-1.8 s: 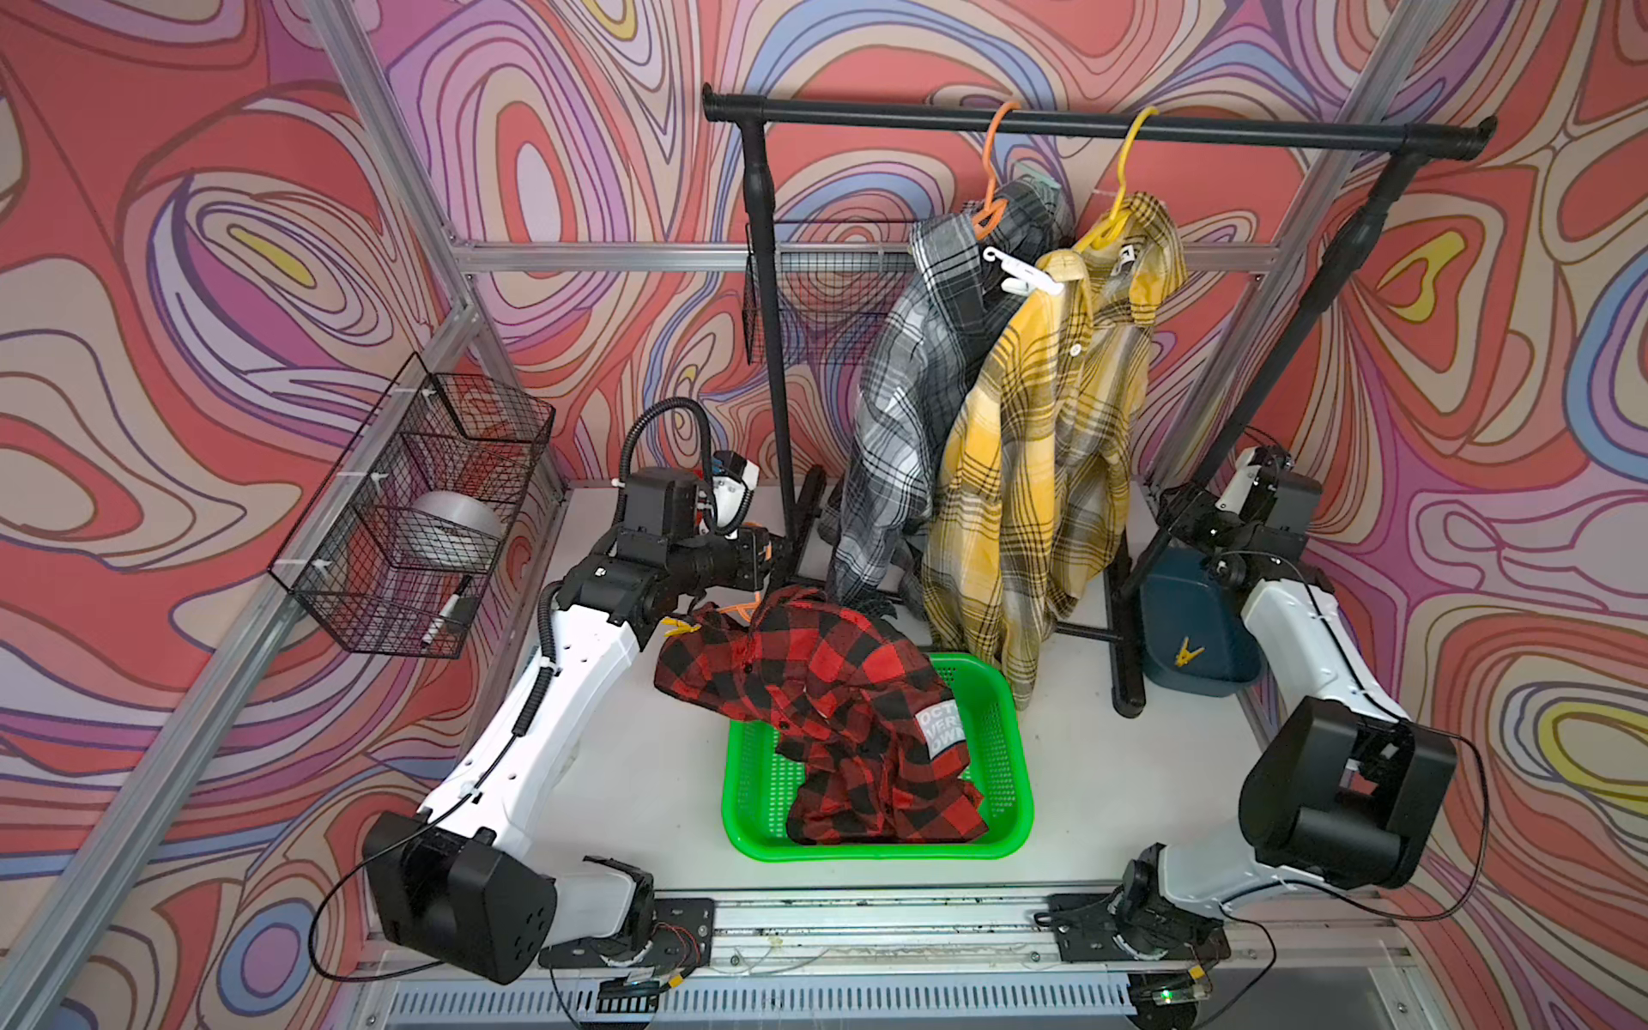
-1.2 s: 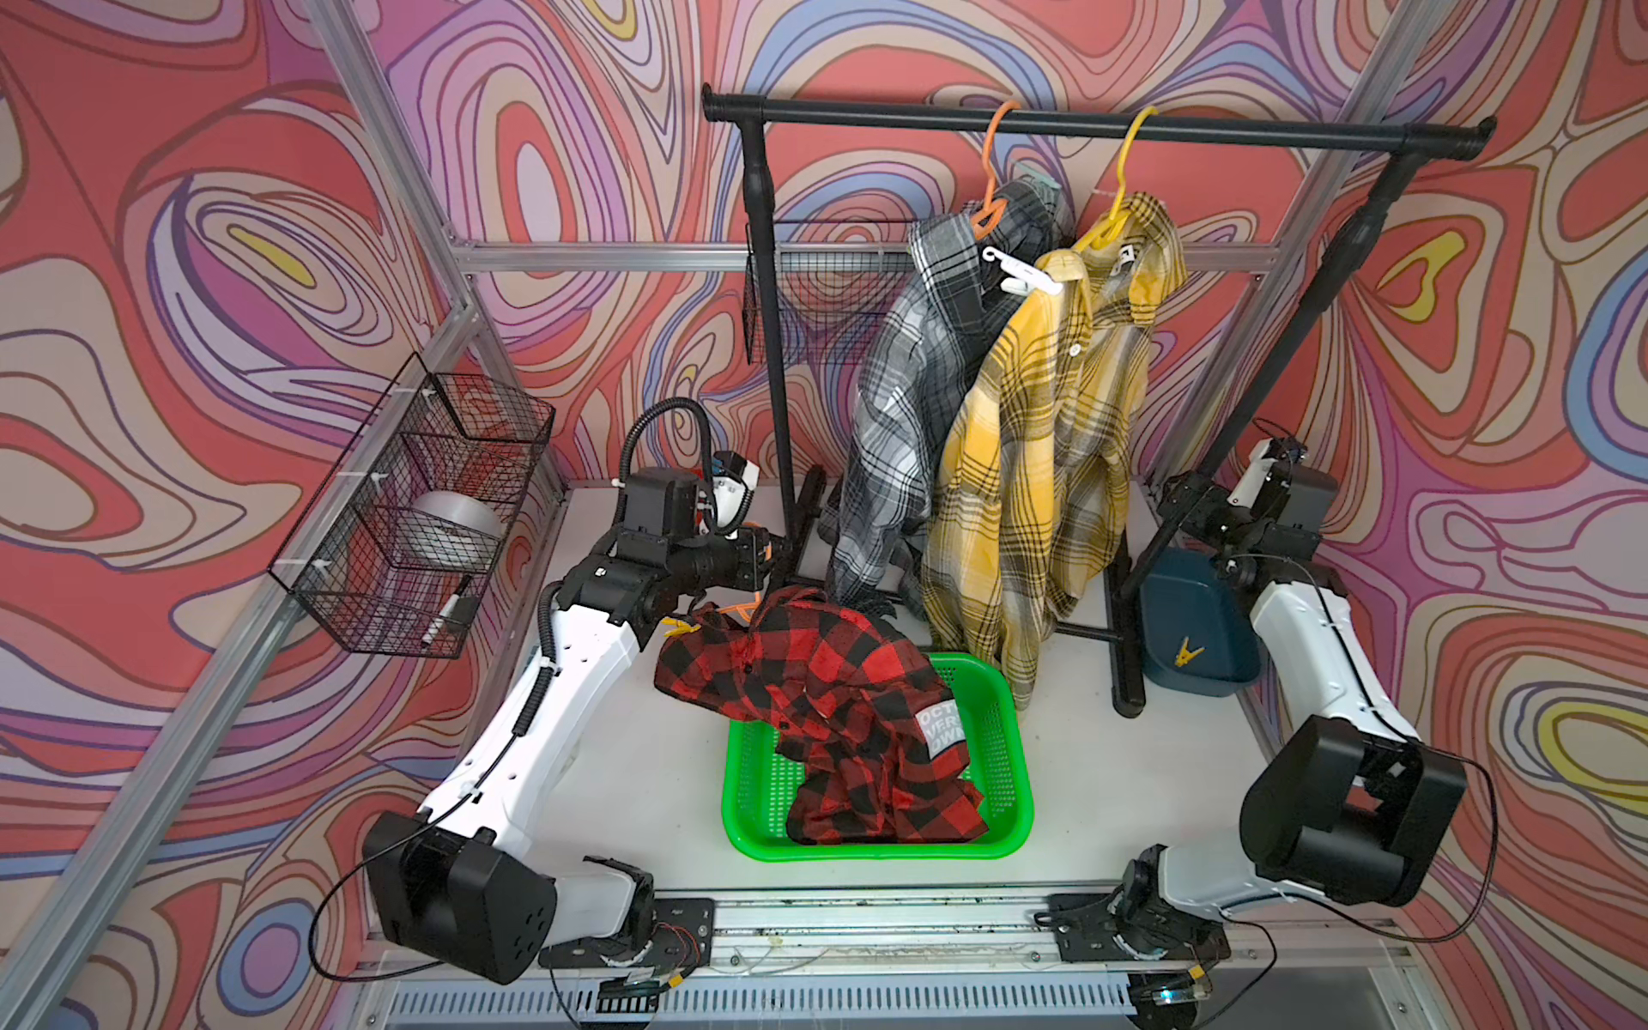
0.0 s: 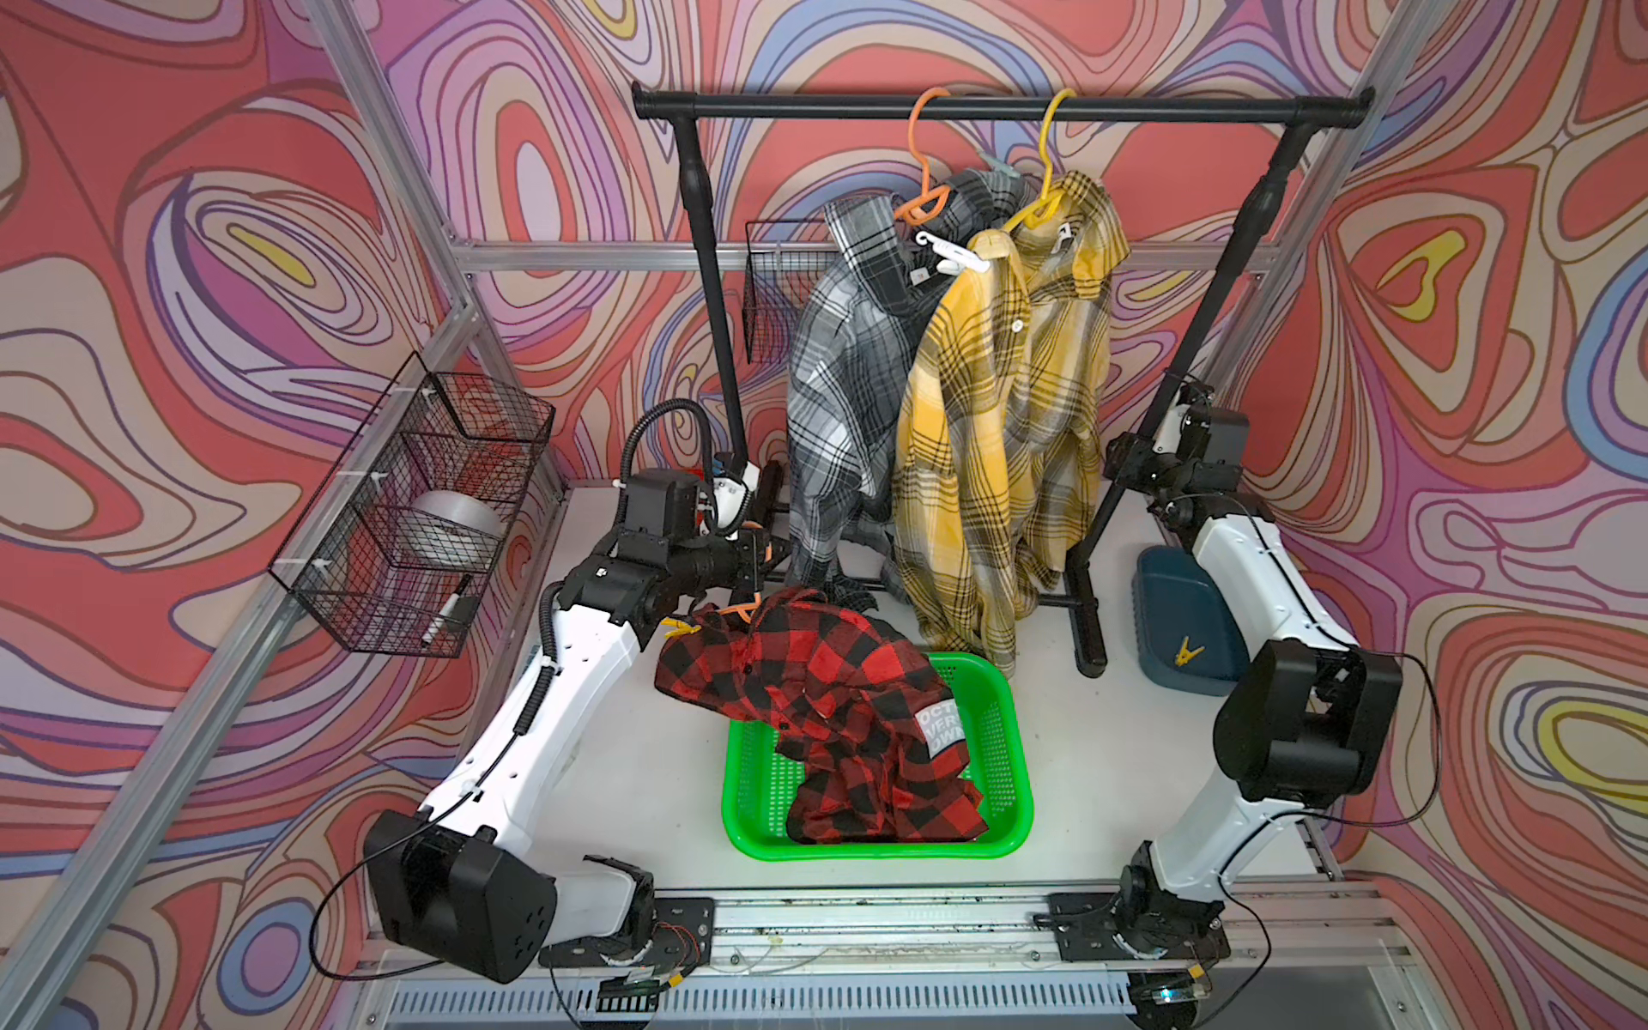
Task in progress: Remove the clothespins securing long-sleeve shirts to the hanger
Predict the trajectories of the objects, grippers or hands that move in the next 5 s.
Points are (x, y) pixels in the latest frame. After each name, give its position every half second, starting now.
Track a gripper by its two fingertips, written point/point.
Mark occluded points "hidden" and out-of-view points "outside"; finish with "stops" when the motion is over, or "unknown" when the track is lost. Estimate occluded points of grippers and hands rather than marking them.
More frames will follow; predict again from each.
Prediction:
red and black plaid shirt: (834, 711) (834, 711) (834, 710) (834, 705) (836, 702) (850, 692) (859, 683) stops
orange plastic hanger: (767, 618) (767, 618) (766, 617) (760, 607) (766, 602) (810, 579) (833, 565) stops
yellow clothespin: (677, 626) (677, 626) (677, 624) (675, 614) (681, 603) (725, 570) (743, 550) (749, 536) (744, 533) stops
robot's left gripper: (781, 547)/(784, 547) (781, 547)/(784, 547) (781, 544)/(784, 544) (776, 534)/(779, 534) (778, 528)/(781, 529) (721, 497)/(769, 513) (686, 496)/(729, 521) (692, 491)/(712, 515) (721, 517)/(742, 550) (729, 531)/(744, 558) (738, 533)/(748, 553)
robot's right gripper: (1109, 446)/(1150, 458) (1104, 458)/(1163, 474) (951, 484)/(1004, 461) (826, 609)/(861, 568) (833, 627)/(842, 615) (868, 620)/(873, 615) (908, 610)/(912, 607) stops

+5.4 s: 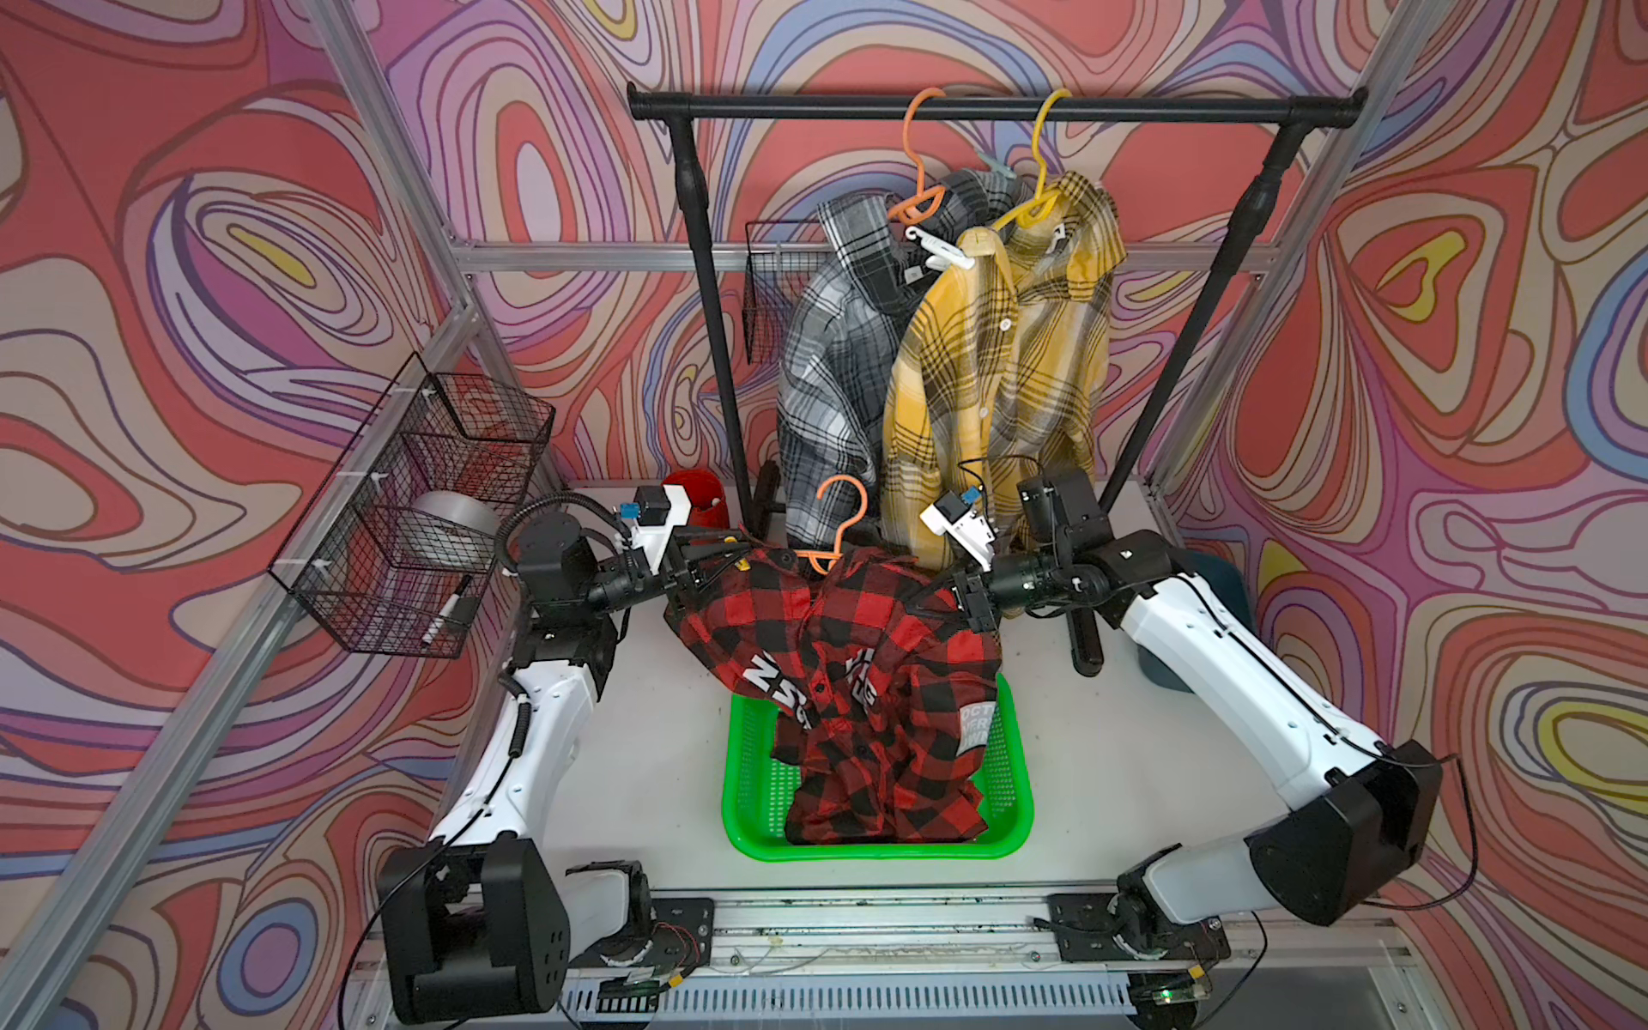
red and black plaid shirt: (855, 680) (855, 685) (852, 721) stops
orange plastic hanger: (824, 564) (824, 572) (832, 631) stops
yellow clothespin: (736, 556) (744, 559) (775, 548) (776, 561) (771, 561) (769, 559) (777, 558) (836, 558) (1027, 555) (1156, 599) (1179, 631)
robot's left gripper: (743, 537)/(747, 546) (742, 536)/(743, 537) (767, 525)/(767, 527) (768, 535)/(770, 536) (766, 541)/(768, 541) (768, 539)/(770, 539) (768, 539)/(770, 539) (725, 527)/(776, 537) (699, 526)/(759, 535) (700, 533)/(760, 544) (729, 554)/(779, 568)
robot's right gripper: (906, 607)/(908, 604) (903, 614)/(905, 611) (899, 670)/(911, 661) (905, 603)/(941, 576) (785, 588)/(822, 552) (759, 577)/(777, 561) (761, 571)/(768, 565) (813, 583)/(821, 577) (1035, 561)/(1045, 561) (1149, 591)/(1158, 595) (1167, 588)/(1204, 616)

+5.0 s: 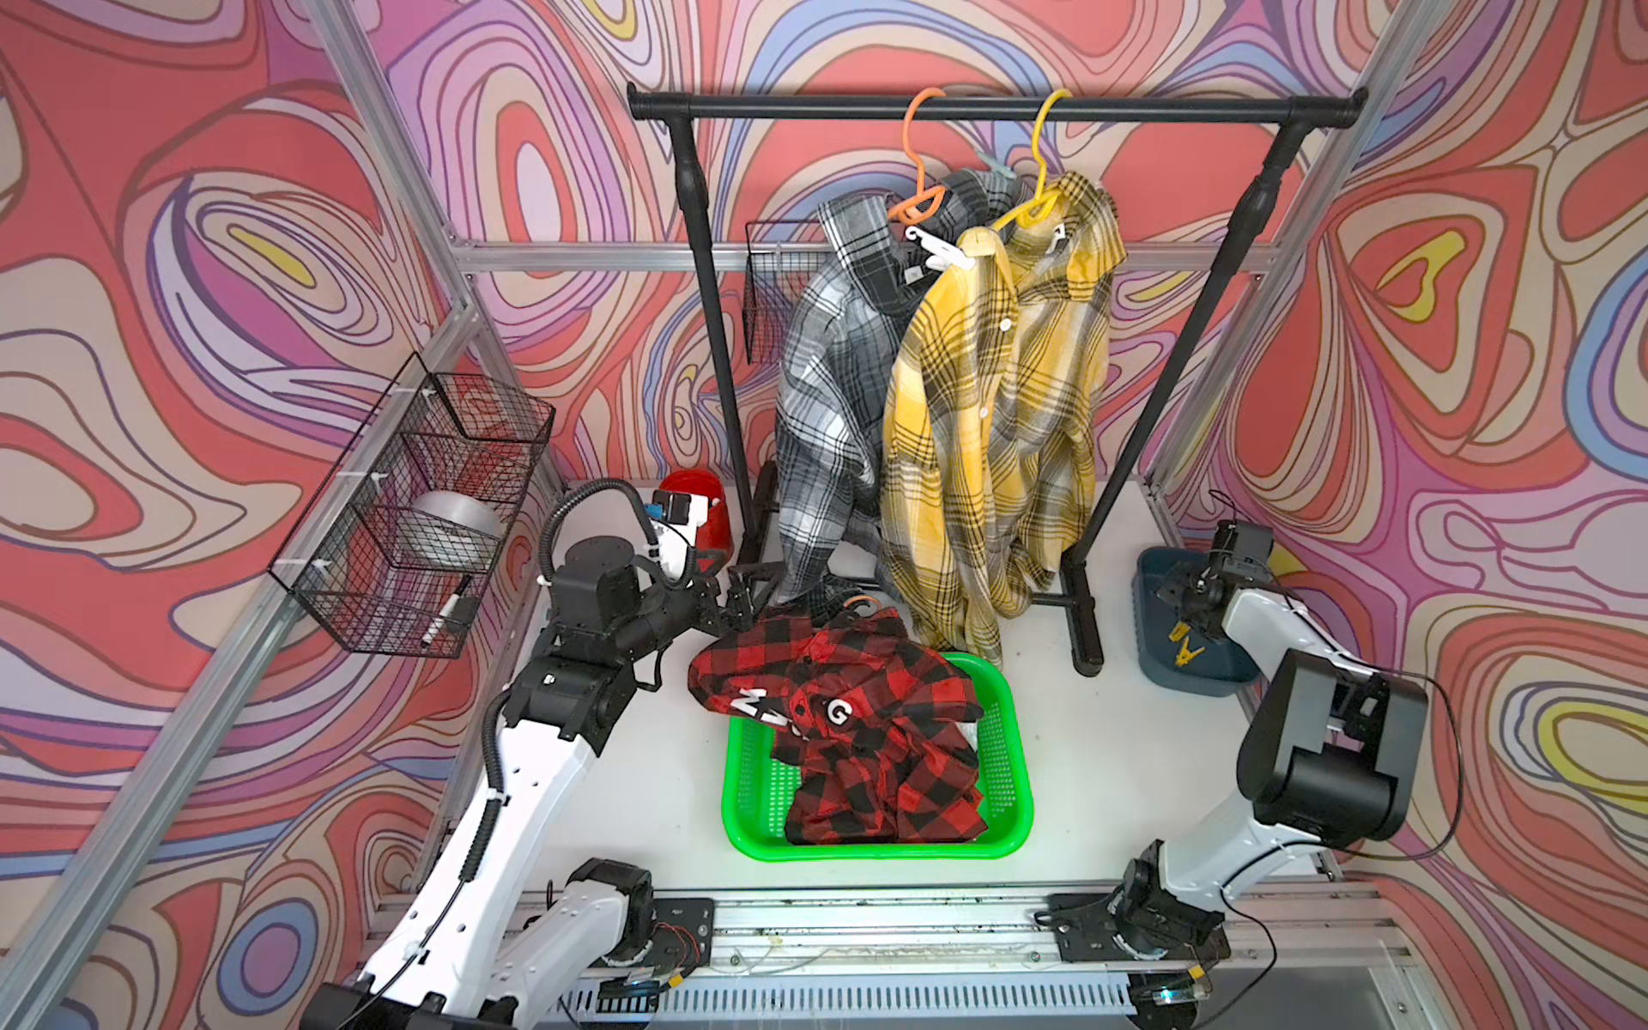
red and black plaid shirt: (852, 721) (854, 724) (863, 737) (863, 739) (863, 738) (863, 735) (865, 729) (874, 703) (880, 681) stops
orange plastic hanger: (832, 644) (832, 645) (834, 652) (834, 654) (834, 654) (835, 653) (839, 646) (853, 610) (868, 580) (878, 567) (880, 568)
robot's left gripper: (729, 554)/(779, 568) (812, 671)/(853, 684) (825, 722)/(864, 727) (827, 722)/(865, 725) (826, 728)/(863, 730) (828, 729)/(864, 731) (832, 717)/(868, 720) (804, 654)/(850, 668) (709, 598)/(762, 605) (688, 598)/(741, 599) (726, 604)/(729, 604)
robot's right gripper: (1167, 588)/(1204, 616) (1120, 498)/(1172, 522) (909, 610)/(944, 594) (870, 645)/(904, 642) (864, 615)/(894, 619) (847, 606)/(862, 608) (847, 600)/(850, 599) (855, 562)/(857, 559) (880, 529)/(882, 526) (892, 517)/(894, 513) (892, 518)/(894, 515)

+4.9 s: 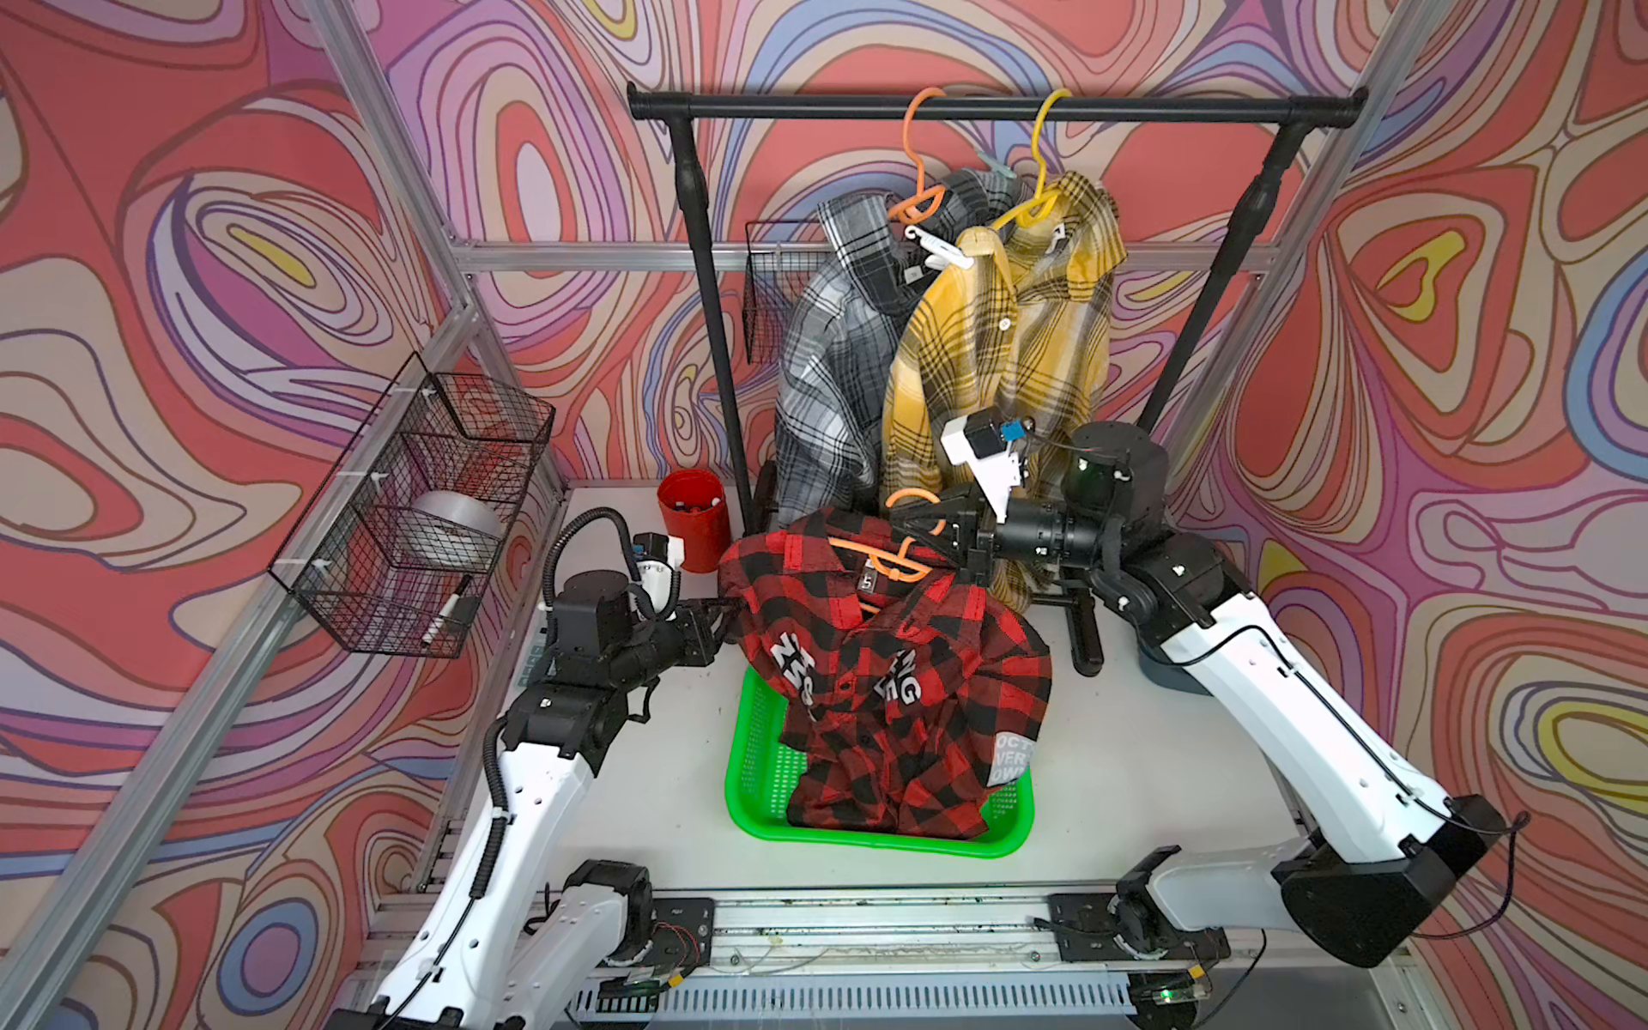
orange plastic hanger: (878, 569) (886, 561) (908, 555) (920, 552) (915, 555) (909, 557) (904, 563) (896, 570) (894, 559) (899, 559) (894, 572)
robot's left gripper: (721, 605)/(736, 605) (698, 621)/(700, 620) (673, 660)/(674, 659) (692, 621)/(727, 612) (731, 608)/(764, 607) (729, 594)/(730, 594) (701, 586)/(758, 603) (736, 597)/(739, 598) (711, 611)/(712, 611) (701, 650)/(706, 649) (695, 596)/(754, 617)
robot's right gripper: (892, 519)/(894, 515) (905, 510)/(907, 506) (955, 491)/(957, 487) (946, 499)/(947, 495) (940, 501)/(941, 497) (939, 502)/(940, 499) (935, 510)/(935, 506) (928, 514)/(928, 511) (923, 504)/(924, 501) (927, 504)/(928, 501) (922, 517)/(921, 514)

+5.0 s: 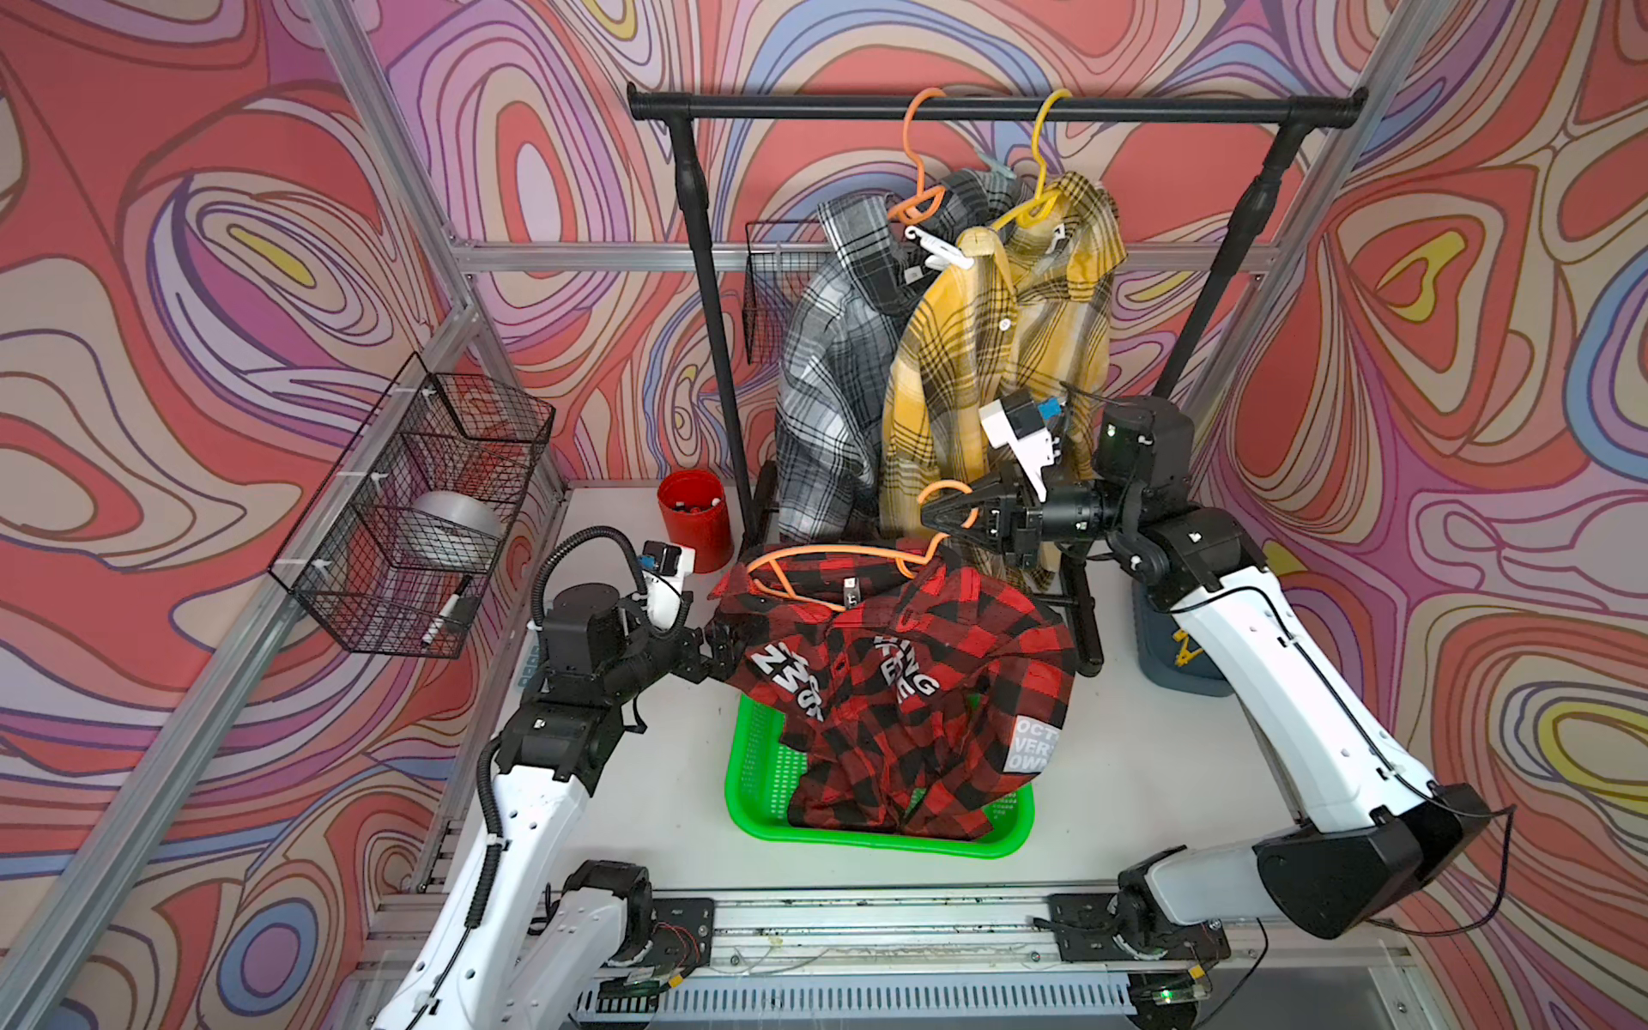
orange plastic hanger: (894, 572) (892, 572) (891, 569) (893, 564) (893, 567) (875, 581) (864, 591) stops
robot's left gripper: (695, 596)/(754, 617) (741, 606)/(757, 619) (727, 618)/(728, 618) (702, 638)/(703, 638) (699, 594)/(746, 606) (709, 568)/(754, 579) (725, 577)/(744, 579) (737, 577)/(740, 577) (725, 587)/(726, 587) (737, 627)/(738, 626) (834, 682)/(836, 683)
robot's right gripper: (922, 517)/(921, 514) (920, 519)/(920, 516) (919, 511)/(919, 508) (921, 509)/(922, 506) (916, 510)/(917, 507) (893, 524)/(895, 522) (881, 539)/(882, 535) (880, 542)/(881, 538) (883, 544)/(885, 540) (892, 528)/(894, 524) (885, 530)/(886, 527)

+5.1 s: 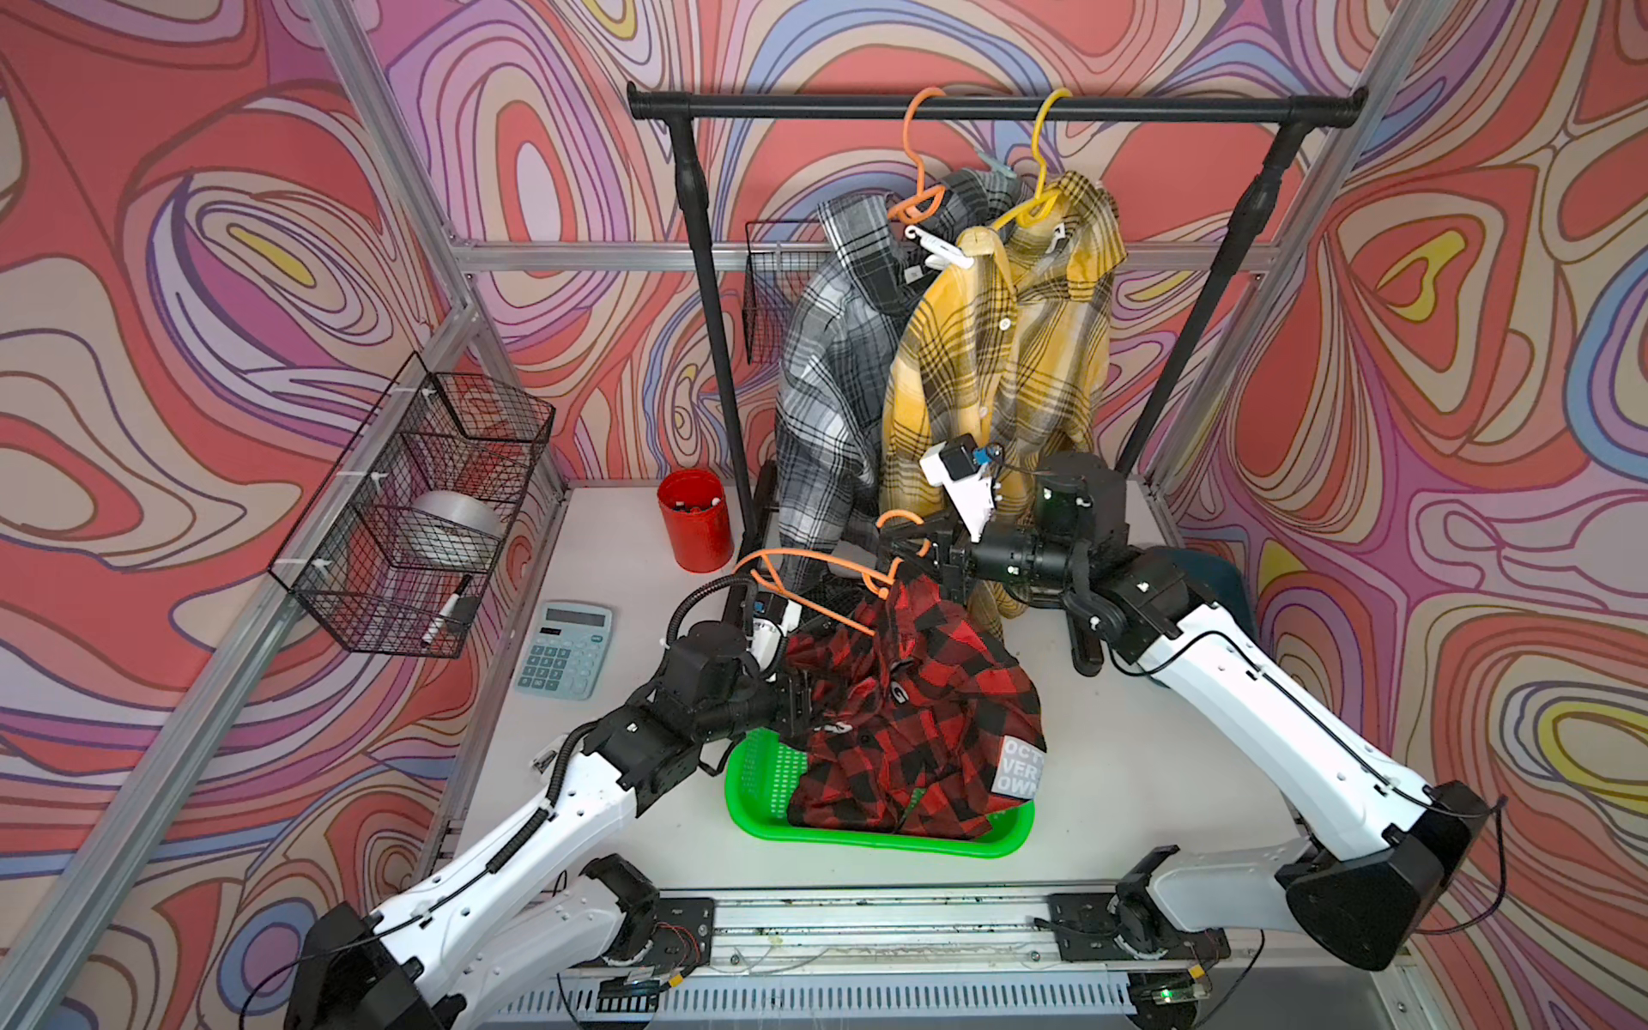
red and black plaid shirt: (904, 713) (891, 722) (881, 726) (870, 734) stops
orange plastic hanger: (863, 592) (849, 604) (834, 612) (826, 613) (784, 588) (742, 564) (732, 557) (729, 556) (727, 554) (736, 510) (783, 389)
robot's left gripper: (820, 677)/(841, 682) (795, 598)/(832, 594) (791, 576)/(812, 556) (814, 542)/(815, 541) (686, 504)/(686, 502) (651, 503)/(651, 501) (642, 504)/(641, 502) (642, 501)/(641, 499) (647, 498)/(646, 496) (632, 501)/(617, 462) (547, 523)/(591, 493)
robot's right gripper: (881, 540)/(883, 537) (858, 556)/(860, 553) (845, 568)/(847, 564) (839, 600)/(852, 573) (847, 644)/(864, 604) (828, 642)/(840, 601) (830, 626)/(842, 581) (814, 623)/(826, 577) (805, 605)/(807, 595) (822, 557)/(827, 550) (868, 464)/(877, 457)

